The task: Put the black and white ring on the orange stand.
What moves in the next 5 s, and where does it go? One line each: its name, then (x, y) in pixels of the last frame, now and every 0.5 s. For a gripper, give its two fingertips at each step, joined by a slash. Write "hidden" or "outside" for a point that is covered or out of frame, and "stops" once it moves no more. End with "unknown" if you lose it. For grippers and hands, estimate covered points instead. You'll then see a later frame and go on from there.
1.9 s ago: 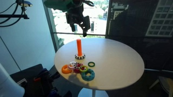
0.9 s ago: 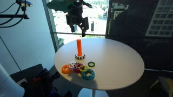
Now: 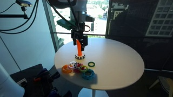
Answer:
gripper: (82, 51)/(75, 46) (81, 53)/(75, 47) (82, 58)/(76, 52) (80, 62)/(74, 56) (79, 65)/(73, 59) (79, 67)/(74, 60) (79, 69)/(74, 61) (80, 69)/(75, 61) (81, 68)/(76, 61) (81, 69)/(76, 62) (81, 67)/(78, 62)

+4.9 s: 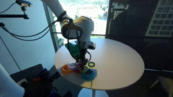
black and white ring: (79, 65) (79, 62) (80, 54) (81, 46) (77, 37) (76, 37) (76, 35) (76, 35) (77, 36) (78, 37) (79, 39)
gripper: (81, 67)/(77, 63) (83, 65)/(79, 60) (85, 58)/(81, 54) (85, 49)/(81, 45) (81, 39)/(76, 37) (80, 37)/(76, 35) (80, 37)/(75, 35) (79, 36)/(75, 34) (81, 37)/(76, 35) (82, 38)/(78, 37) (82, 40)/(78, 38)

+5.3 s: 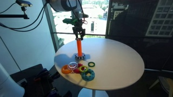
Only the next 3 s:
black and white ring: (78, 39) (78, 40) (78, 40) (78, 40) (78, 40) (78, 44) (80, 55)

